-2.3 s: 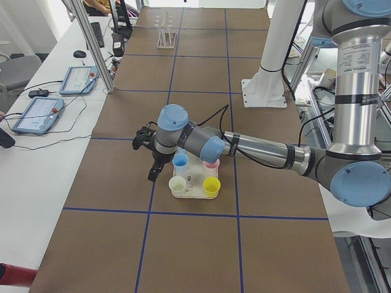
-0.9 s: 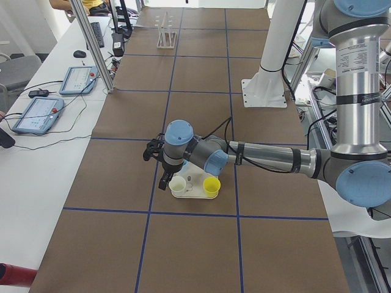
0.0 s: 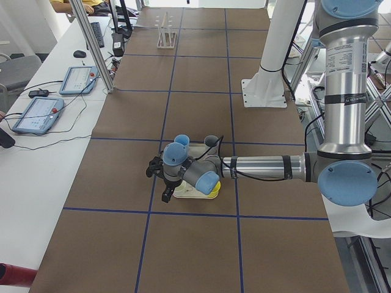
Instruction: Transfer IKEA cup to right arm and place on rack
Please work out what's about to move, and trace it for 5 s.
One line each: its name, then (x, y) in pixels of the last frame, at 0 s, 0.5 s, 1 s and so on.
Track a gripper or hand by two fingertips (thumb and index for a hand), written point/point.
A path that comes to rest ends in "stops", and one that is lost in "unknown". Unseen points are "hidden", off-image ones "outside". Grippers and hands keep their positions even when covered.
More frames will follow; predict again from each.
cream white cup: (178, 186) hidden hidden hidden (170, 117) hidden hidden hidden hidden (181, 30) (182, 28)
robot's left gripper: (169, 199)/(178, 182) (173, 199)/(180, 188) (179, 190)/(179, 189) (168, 162)/(168, 162) (169, 127)/(170, 127) (179, 89)/(179, 88) (186, 69)/(186, 69) (187, 53)/(187, 52) (187, 45)/(187, 44) (184, 36)/(184, 36) (184, 33)/(184, 33)
robot's right gripper: (190, 6)/(190, 2) (190, 6)/(190, 2) (189, 5)/(190, 1) (189, 5)/(189, 1) (189, 8)/(188, 5) (188, 18)/(189, 17) (188, 22)/(192, 25) (183, 22)/(191, 27) (173, 21)/(185, 29) (172, 22)/(185, 33) (173, 23)/(186, 33)

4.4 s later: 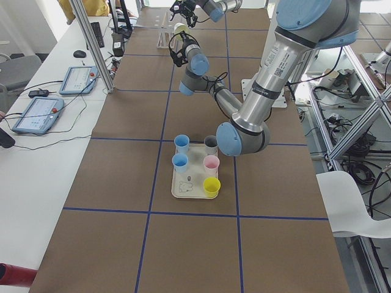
robot's left gripper: (184, 37)/(184, 36) (184, 33)/(184, 33) (185, 33)/(185, 33) (185, 33)/(185, 32) (188, 37)/(183, 28) (188, 37)/(183, 27) (188, 36)/(183, 28) (187, 35)/(184, 29) (186, 33)/(185, 32) stops

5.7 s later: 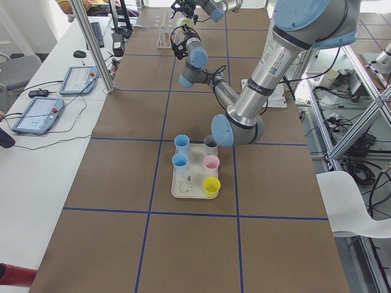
human hand on the right: (89, 5)/(90, 9) (93, 7)/(95, 10) (92, 8)/(94, 12) (92, 10)/(94, 13) (92, 12)/(94, 15) (92, 12)/(94, 16) (93, 12)/(95, 16) (93, 12)/(95, 16) (93, 12)/(95, 16) (93, 12)/(95, 15) (92, 9)/(93, 12)
robot's left gripper: (187, 31)/(187, 30) (186, 31)/(186, 30) (186, 31)/(186, 30) (186, 30)/(185, 29) (185, 29)/(185, 28) (185, 29)/(185, 28) (186, 31)/(184, 26) (186, 31)/(184, 25) stops
robot's right gripper: (173, 20)/(186, 31) (173, 20)/(186, 31) (173, 20)/(186, 31) (174, 19)/(187, 30) (175, 20)/(187, 30) (175, 20)/(186, 29) (176, 20)/(186, 29) (177, 21)/(186, 29) (178, 21)/(187, 28) (178, 18)/(187, 25) (177, 15)/(185, 22)

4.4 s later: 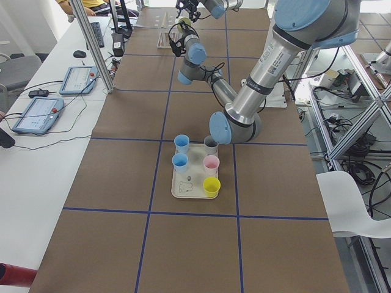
cream white cup: (183, 24) (182, 21) (180, 17) (176, 11) (172, 4) (171, 10) (170, 15) (169, 17) (169, 19) stops
human hand on the left: outside outside outside outside outside outside outside outside outside (29, 15)/(31, 20) (18, 27)/(20, 33)
human hand on the right: (93, 12)/(95, 16) (92, 9)/(93, 13) (93, 7)/(94, 11) (100, 9)/(100, 13) (106, 10)/(107, 15) (107, 7)/(108, 11) (107, 4)/(108, 8) outside outside outside outside
robot's left gripper: (187, 33)/(182, 23) (186, 35)/(181, 24) (182, 44)/(178, 30) (171, 56)/(170, 40) (165, 61)/(165, 45) stops
robot's right gripper: (178, 18)/(187, 25) (177, 16)/(186, 23) (176, 11)/(182, 17) (175, 8)/(178, 11) (172, 4)/(174, 3) (171, 9)/(172, 7) (171, 16)/(173, 13) (172, 18)/(173, 15) stops

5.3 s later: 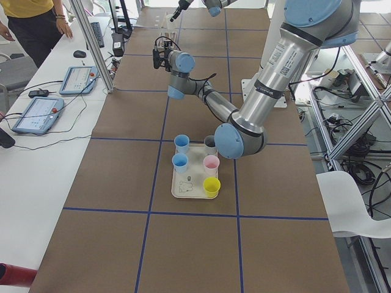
cream white cup: (170, 23) (170, 25) (170, 27) (171, 29) stops
human hand on the right: (62, 34)/(69, 38) (51, 48)/(56, 53) outside outside outside outside outside outside outside outside outside
robot's left gripper: (165, 63)/(164, 47) (165, 63)/(164, 47) (162, 64)/(162, 49) (159, 84)/(161, 69) (174, 126)/(180, 114) (189, 166)/(197, 153) (198, 194)/(205, 178) (207, 200)/(213, 183) (205, 204)/(210, 188) (207, 203)/(212, 189) (214, 189)/(214, 188)

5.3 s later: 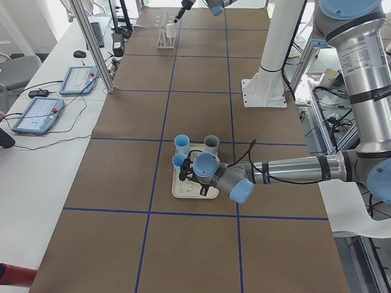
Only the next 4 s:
yellow cup: hidden hidden (173, 89) (178, 60) (183, 36) (185, 26) (186, 21) (188, 19) (189, 18)
robot's left gripper: (203, 183)/(203, 182) (181, 150)/(181, 149) (176, 95)/(176, 94) (181, 52)/(181, 51) (186, 44)/(186, 43) (187, 32)/(187, 32) (189, 26)/(189, 25) (191, 25)/(190, 24) (192, 24)/(192, 24)
robot's right gripper: (175, 24)/(176, 20) (175, 25)/(177, 23) (181, 25)/(184, 27) (185, 20)/(191, 26) (185, 12)/(193, 23) stops

